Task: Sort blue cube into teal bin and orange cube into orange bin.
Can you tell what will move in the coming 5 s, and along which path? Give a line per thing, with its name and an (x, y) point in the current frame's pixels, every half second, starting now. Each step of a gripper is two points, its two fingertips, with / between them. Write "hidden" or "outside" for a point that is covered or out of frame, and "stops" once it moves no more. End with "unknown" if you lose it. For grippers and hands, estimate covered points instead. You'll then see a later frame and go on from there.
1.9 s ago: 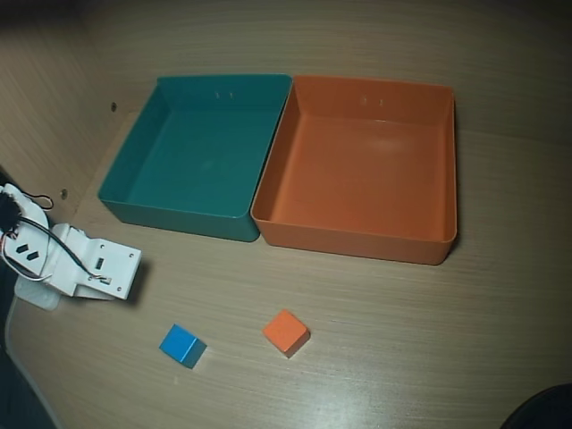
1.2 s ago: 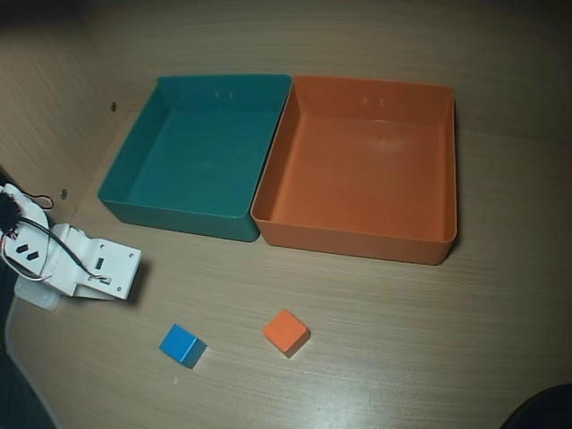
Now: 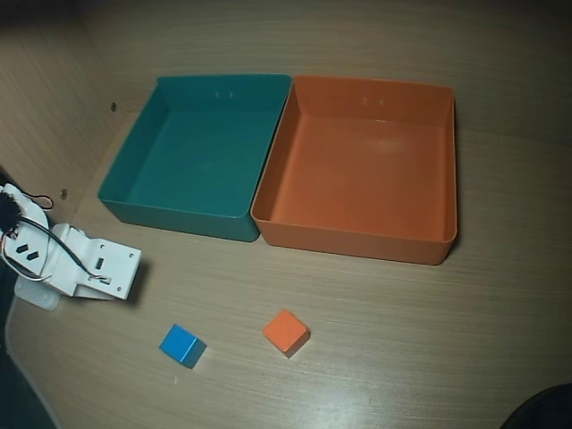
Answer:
blue cube: (183, 346) (183, 346) (183, 346) (183, 346) (183, 346) hidden hidden hidden hidden hidden (190, 150)
gripper: (113, 301)/(113, 300) (113, 301)/(113, 300) (113, 301)/(113, 300) (98, 295)/(117, 262) (129, 302)/(152, 261) (168, 366)/(196, 326) (176, 371)/(201, 335) (176, 371)/(200, 337) (178, 372)/(191, 353) (200, 276)/(209, 250) (209, 131)/(206, 115)

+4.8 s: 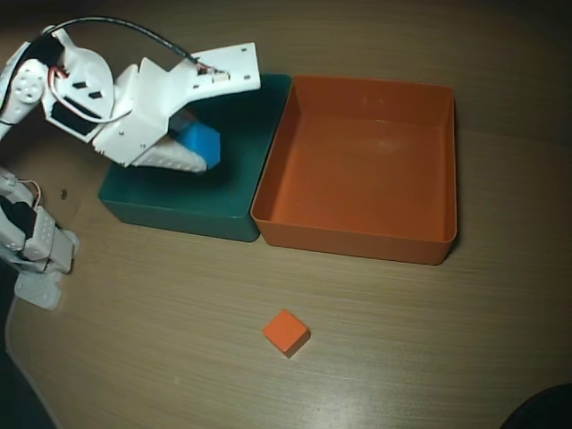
blue cube: (198, 146) (178, 155) (198, 161) (222, 165) stops
gripper: (213, 166)/(213, 146) (191, 159)/(187, 145) (201, 166)/(195, 151) (217, 164)/(208, 135) (209, 172)/(211, 131) (232, 306)/(257, 245) (270, 357)/(293, 304) (266, 370)/(290, 320) (268, 361)/(298, 313) (274, 346)/(305, 300) (275, 347)/(305, 303)

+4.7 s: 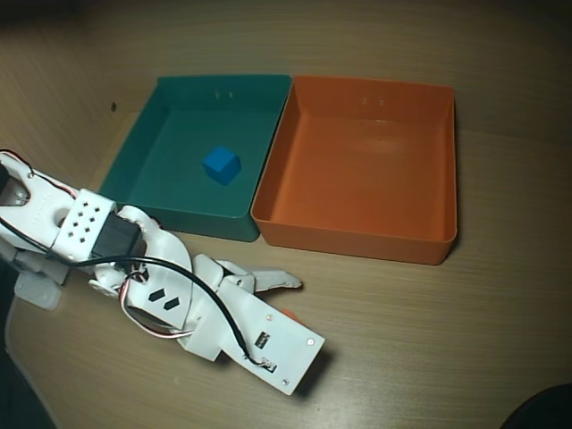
orange cube: (286, 333) (286, 333) (290, 332) hidden hidden (290, 139) (349, 109) (359, 131) (366, 143) (371, 149) (375, 155)
gripper: (273, 346)/(303, 302) (280, 350)/(310, 307) (290, 355)/(318, 316) (287, 367)/(299, 346) (287, 340)/(301, 310) (304, 145)/(304, 119) (373, 125)/(365, 108) (382, 151)/(374, 133) (382, 154)/(367, 117) (384, 155)/(372, 127) (380, 150)/(380, 149)

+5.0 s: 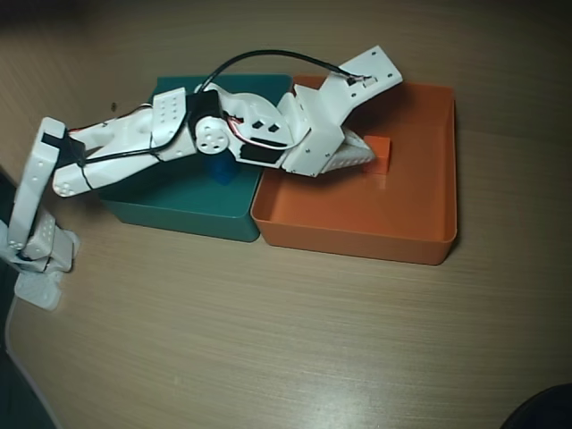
gripper: (380, 150)/(380, 149) (298, 145)/(298, 144) (148, 240)/(149, 239) (134, 276)/(135, 275) (141, 298)/(142, 297) (112, 302)/(112, 301) stops

